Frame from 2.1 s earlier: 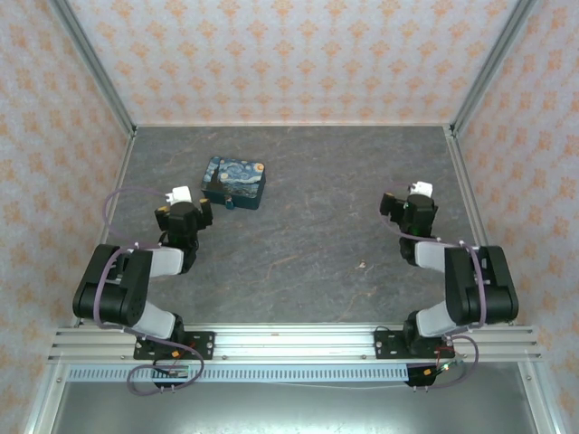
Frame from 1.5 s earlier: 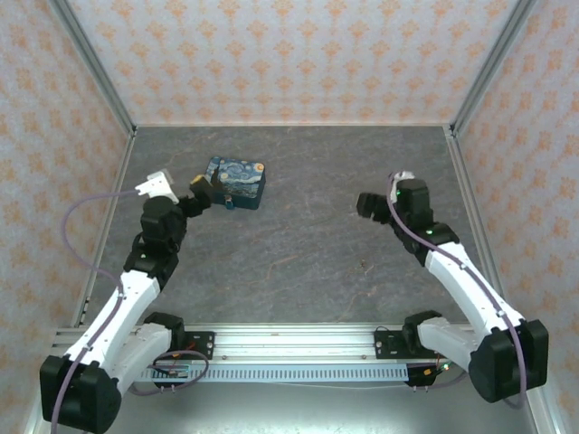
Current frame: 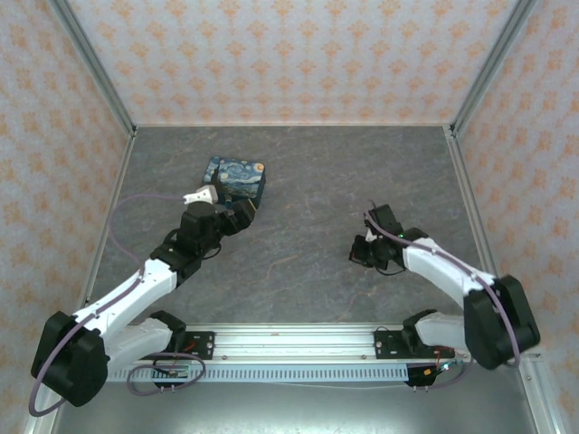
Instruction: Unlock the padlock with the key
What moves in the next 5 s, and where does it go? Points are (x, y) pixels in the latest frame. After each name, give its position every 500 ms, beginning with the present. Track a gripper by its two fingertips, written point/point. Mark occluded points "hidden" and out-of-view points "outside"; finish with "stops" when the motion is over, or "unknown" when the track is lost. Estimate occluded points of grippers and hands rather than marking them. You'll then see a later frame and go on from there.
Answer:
small silver key: hidden hidden (334, 173) (320, 176) (327, 177) (328, 177) (329, 177) (330, 179) (322, 181) (308, 191) (304, 201)
robot's left gripper: (223, 215)/(248, 204) (274, 201)/(286, 183) (314, 176)/(314, 155) (324, 180)/(323, 160) (324, 178)/(323, 162) (324, 179)/(324, 165) (323, 179)/(324, 169) (323, 179)/(324, 177) (313, 178)/(313, 178) (300, 188)/(300, 188) (302, 200)/(302, 200)
robot's right gripper: (354, 257)/(354, 257) (345, 200)/(345, 200) (339, 170)/(339, 170) (323, 173)/(323, 173) (331, 174)/(331, 174) (333, 174)/(333, 174) (335, 175)/(335, 175) (336, 175)/(336, 175) (349, 182)/(354, 192) (325, 206)/(331, 206) (307, 208)/(309, 205)

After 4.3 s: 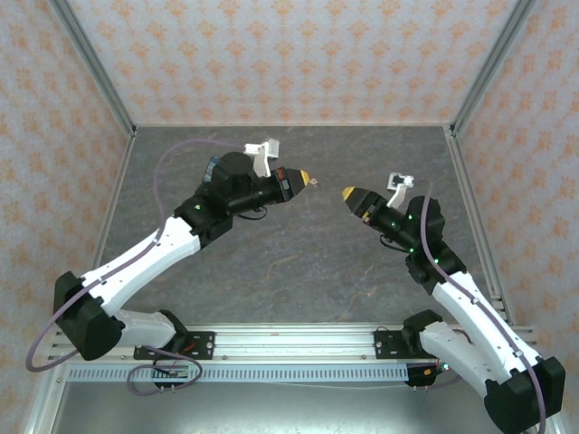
blue Starry Night tin box: (233, 183) (233, 183) (233, 183) (233, 183) (233, 183) (233, 183) (237, 186) (261, 202) (287, 210) (302, 209) (305, 209)
small blue padlock: hidden hidden hidden hidden (229, 203) (229, 203) (227, 207) hidden hidden (290, 228) (290, 228)
small silver key: (312, 182) (304, 200) (304, 204) (304, 206) (319, 205) (325, 206) (335, 207) (366, 206) (380, 210) (376, 212) (346, 214)
robot's left gripper: (307, 176)/(307, 176) (301, 196)/(301, 196) (302, 200)/(302, 200) (301, 198)/(301, 198) (250, 170)/(275, 171) (247, 177)/(273, 176) (254, 172)/(279, 171) (270, 204)/(297, 207) (297, 221)/(324, 226) (328, 202)/(355, 207) (271, 189)/(299, 191)
robot's right gripper: (346, 190)/(354, 196) (312, 210)/(315, 207) (306, 208)/(308, 206) (307, 207)/(307, 207) (323, 208)/(323, 208) (331, 210)/(331, 210) (336, 214)/(336, 214) (367, 207)/(367, 207) (384, 211)/(384, 211) (385, 214)/(385, 214) (356, 217)/(356, 217)

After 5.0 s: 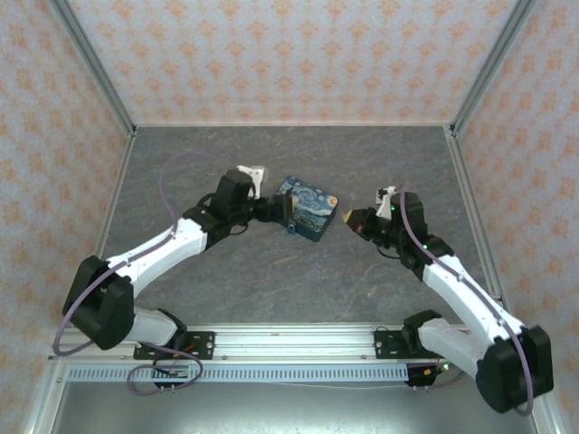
small blue padlock: (290, 228) (290, 228) (290, 228) hidden hidden hidden hidden hidden (306, 222) stops
small silver key: (344, 214) hidden hidden hidden hidden hidden hidden hidden (320, 235) stops
robot's left gripper: (264, 199)/(290, 201) (264, 226)/(287, 229) (273, 226)/(292, 229) (282, 227)/(298, 230) (286, 226)/(298, 229) (290, 227)/(298, 229) (293, 229)/(299, 230) (295, 232)/(301, 232) (304, 224)/(309, 223) stops
robot's right gripper: (347, 217)/(347, 217) (318, 206)/(318, 206) (310, 203)/(310, 203) (311, 203)/(311, 203) (311, 203)/(311, 203) (311, 203)/(311, 203) (312, 204)/(312, 204) (321, 191)/(321, 191) (325, 235)/(325, 235) (323, 237)/(323, 237) (320, 232)/(320, 232)

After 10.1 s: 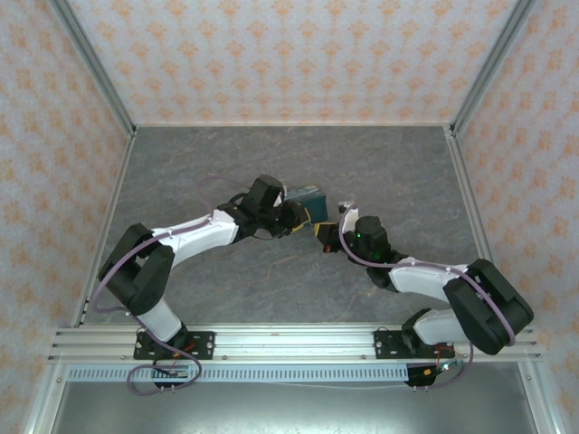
small silver key: (313, 225) (312, 224) (311, 224) (309, 230) (307, 238) (306, 237) (305, 237) (306, 237) (307, 235) (309, 232) (312, 232)
robot's left gripper: (305, 223)/(309, 219) (305, 222)/(309, 219) (306, 221)/(310, 218) (302, 230)/(308, 226) (291, 232)/(302, 222) (292, 233)/(300, 224) (293, 237)/(300, 228) (295, 236)/(301, 228) (301, 233)/(306, 226) (304, 229)/(305, 227) (306, 227)/(307, 226)
robot's right gripper: (317, 226)/(317, 226) (314, 225)/(314, 225) (314, 223)/(314, 223) (312, 231)/(312, 231) (310, 238)/(310, 238) (308, 238)/(308, 238) (308, 237)/(308, 237) (308, 237)/(308, 237) (308, 236)/(308, 236) (311, 235)/(311, 235) (321, 232)/(331, 235)

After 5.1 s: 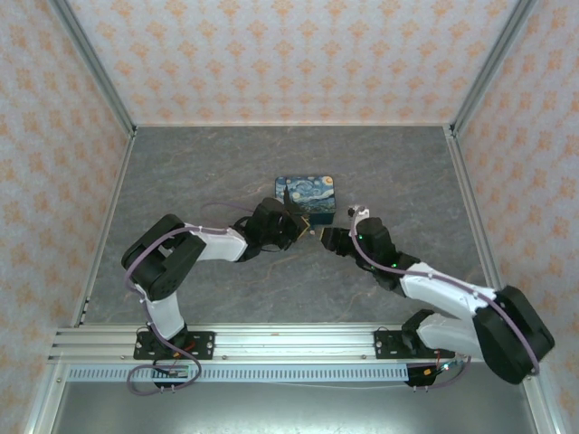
small blue padlock: (307, 223) (307, 223) (307, 223) (307, 222) (307, 221) (306, 221) (304, 221) (301, 223) (296, 226) stops
small silver key: (312, 232) (312, 232) (313, 231) (314, 228) (314, 227) (313, 227) hidden hidden (297, 237) (294, 238) (292, 237)
robot's left gripper: (307, 226)/(307, 226) (306, 226)/(306, 226) (307, 225)/(307, 225) (307, 226)/(307, 226) (307, 226)/(308, 226) (307, 225)/(307, 224) (305, 223)/(305, 223) (297, 226)/(305, 215) (264, 219)/(277, 204) (253, 203)/(269, 190) (261, 205)/(277, 196)
robot's right gripper: (324, 231)/(336, 231) (315, 249)/(326, 238) (313, 243)/(320, 230) (312, 237)/(319, 226) (315, 233)/(318, 228) (314, 230)/(314, 230) (312, 229)/(312, 229) (306, 232)/(306, 232) (296, 240)/(296, 240) (299, 233)/(307, 238) (301, 214)/(311, 219)

